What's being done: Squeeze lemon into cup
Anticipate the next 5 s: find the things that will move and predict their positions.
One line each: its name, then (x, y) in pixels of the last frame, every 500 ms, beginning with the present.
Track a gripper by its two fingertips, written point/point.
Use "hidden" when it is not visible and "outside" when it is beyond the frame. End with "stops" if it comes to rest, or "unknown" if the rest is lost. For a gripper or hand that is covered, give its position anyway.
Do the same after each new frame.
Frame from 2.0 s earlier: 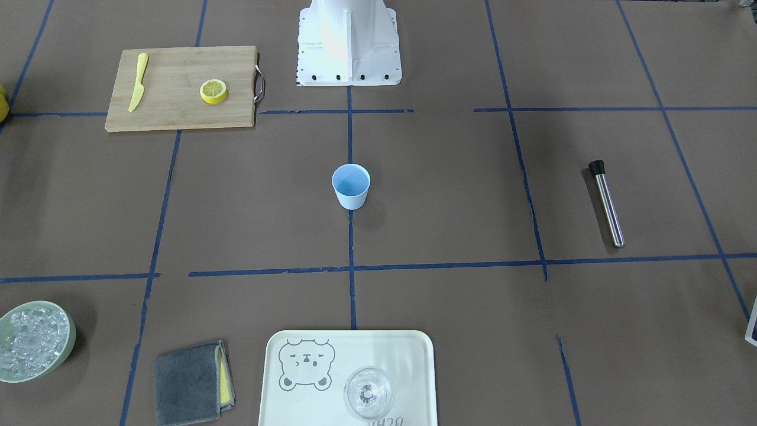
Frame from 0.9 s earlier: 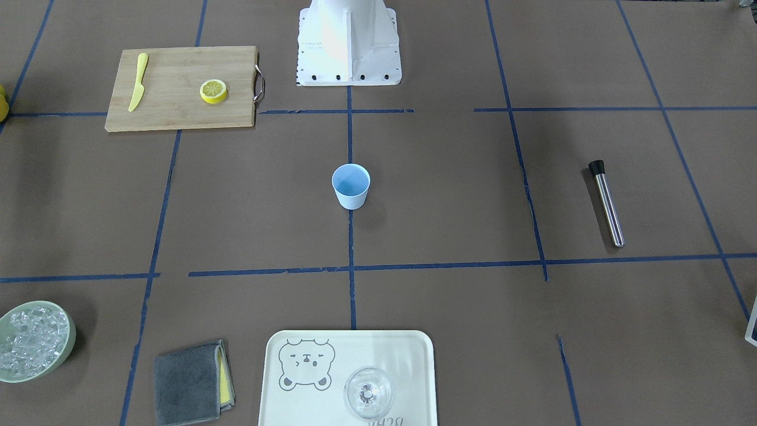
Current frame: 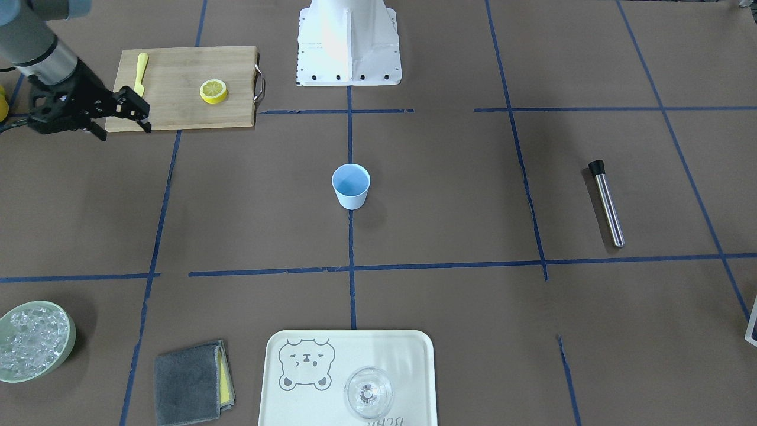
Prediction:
lemon slice: (213, 90) (213, 90) (213, 90) (213, 90) (213, 90) (212, 89) (211, 89) (209, 88) (207, 87) (212, 89) (227, 97)
robot's right gripper: (149, 131)/(107, 138) (213, 101)/(175, 107) (226, 93)/(189, 98) (229, 89)/(192, 92) (229, 89)/(192, 93) (230, 90)/(196, 93) (230, 93)/(201, 96) (223, 96)/(203, 98) (219, 93)/(201, 95) (218, 92)/(199, 94) (242, 104)/(223, 106)

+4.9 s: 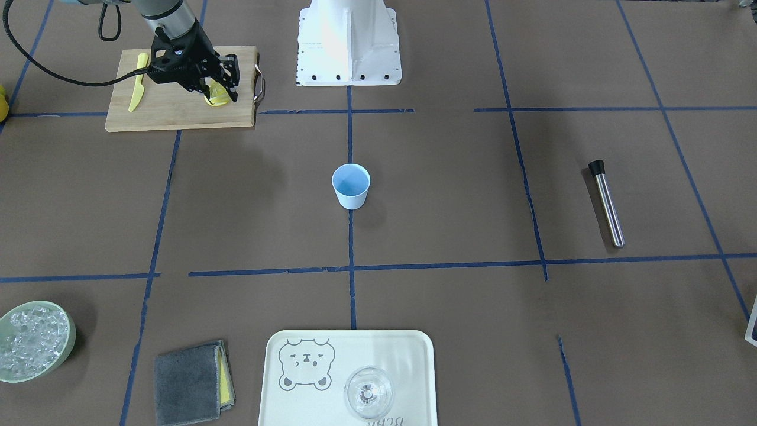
lemon slice: (216, 91) (278, 126) (339, 160) (344, 170) (348, 180) (351, 188) stops
robot's left gripper: outside outside outside outside outside outside outside/(740, 170) (677, 210)/(636, 199) (633, 219)/(595, 213) (618, 223)/(592, 219) (602, 222)/(590, 219)
robot's right gripper: (234, 100)/(215, 102) (298, 132)/(276, 134) (353, 167)/(330, 166) (360, 176)/(335, 175) (361, 176)/(334, 174) (365, 174)/(328, 171) (343, 162)/(300, 161) (247, 165)/(201, 168) (222, 170)/(174, 173) stops

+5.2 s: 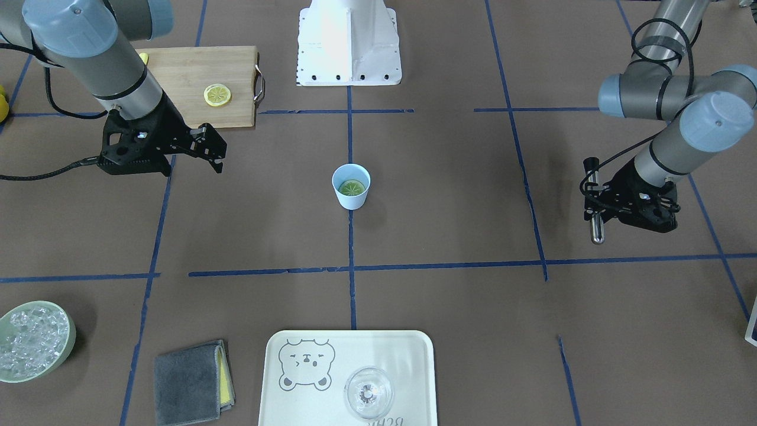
steel muddler with black tip: (594, 200) (515, 191) (442, 166) (371, 137) (339, 130) (343, 142) (346, 153) (350, 164) (352, 173) (347, 162) (351, 158)
robot's left gripper: (597, 220)/(585, 217) (527, 208)/(514, 202) (408, 170)/(395, 159) (345, 137)/(334, 122) (335, 131)/(321, 120) (349, 162)/(337, 152) (348, 158)/(336, 148) (349, 167)/(338, 157) (352, 176)/(341, 167) (350, 175)/(339, 166) (343, 148)/(331, 138)
robot's right gripper: (218, 169)/(172, 173) (211, 169)/(164, 173) (183, 180)/(135, 180) (136, 196)/(85, 195) (120, 202)/(67, 200) stops

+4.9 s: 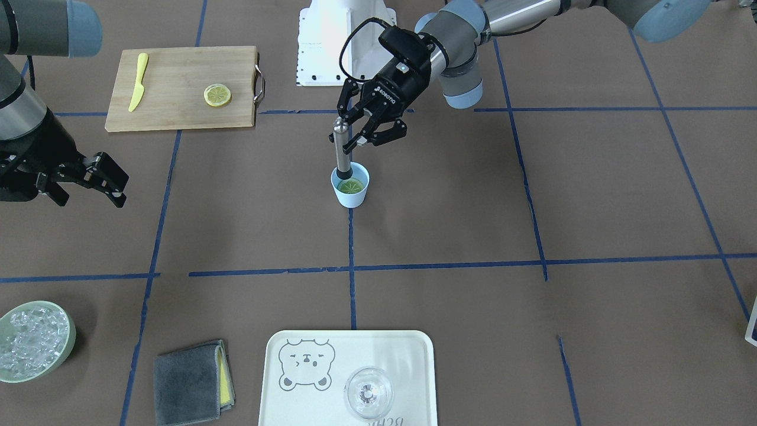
steel muddler with black tip: (342, 151) (392, 186) (442, 221) (502, 225) (567, 214) (611, 206) (616, 203) (608, 198) (598, 191) (591, 186) (589, 185)
robot's left gripper: (342, 152)/(330, 142) (358, 141)/(343, 129) (426, 229)/(409, 219) (537, 244)/(522, 238) (600, 236)/(587, 236) (622, 222)/(609, 223) (624, 221)/(611, 222) (622, 218)/(610, 219) (610, 208)/(598, 209) (594, 202)/(582, 202) (593, 200)/(581, 200)

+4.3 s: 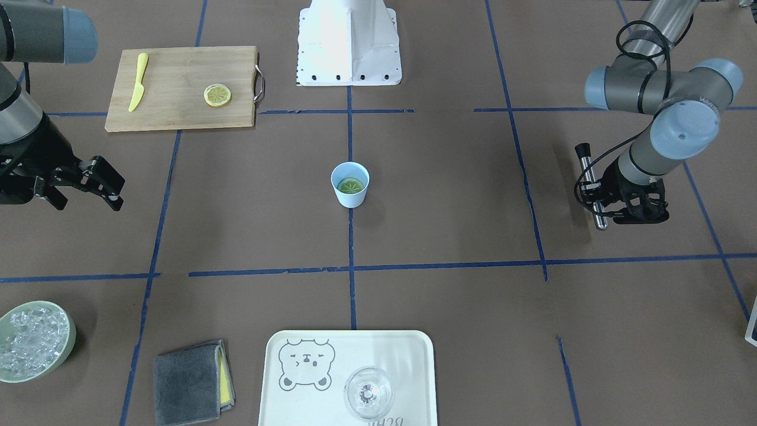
robot's left gripper: (598, 204)/(586, 204) (593, 200)/(581, 200) (601, 198)/(573, 198) (616, 193)/(574, 188) (698, 188)/(649, 175) outside outside outside outside stops
robot's right gripper: (119, 206)/(67, 206) (117, 206)/(65, 205) (117, 206)/(66, 205) (104, 202)/(51, 202) (32, 199)/outside outside outside outside outside outside outside

